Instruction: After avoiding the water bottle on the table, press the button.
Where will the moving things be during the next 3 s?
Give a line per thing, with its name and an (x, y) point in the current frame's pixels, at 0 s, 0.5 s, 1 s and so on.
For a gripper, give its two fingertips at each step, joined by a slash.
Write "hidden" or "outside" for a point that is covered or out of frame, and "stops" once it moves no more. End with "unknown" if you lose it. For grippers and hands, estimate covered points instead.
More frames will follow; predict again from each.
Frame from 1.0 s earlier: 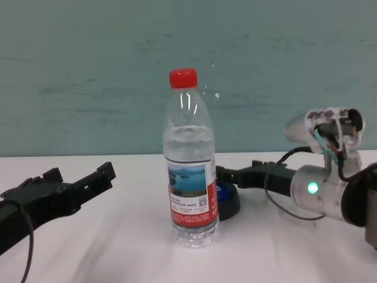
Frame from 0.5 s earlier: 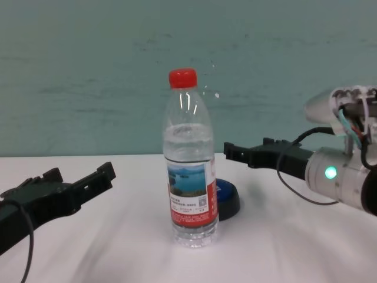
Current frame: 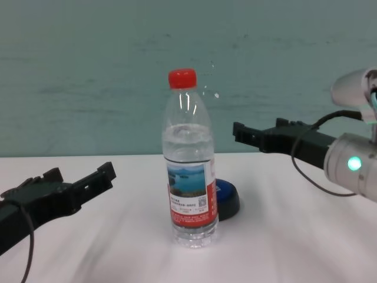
right gripper: (236, 128)/(280, 123) (251, 133)/(299, 127) (257, 136)/(309, 129) (261, 142)/(315, 134) (261, 153)/(316, 145) (261, 163)/(317, 155) (261, 170)/(318, 162)

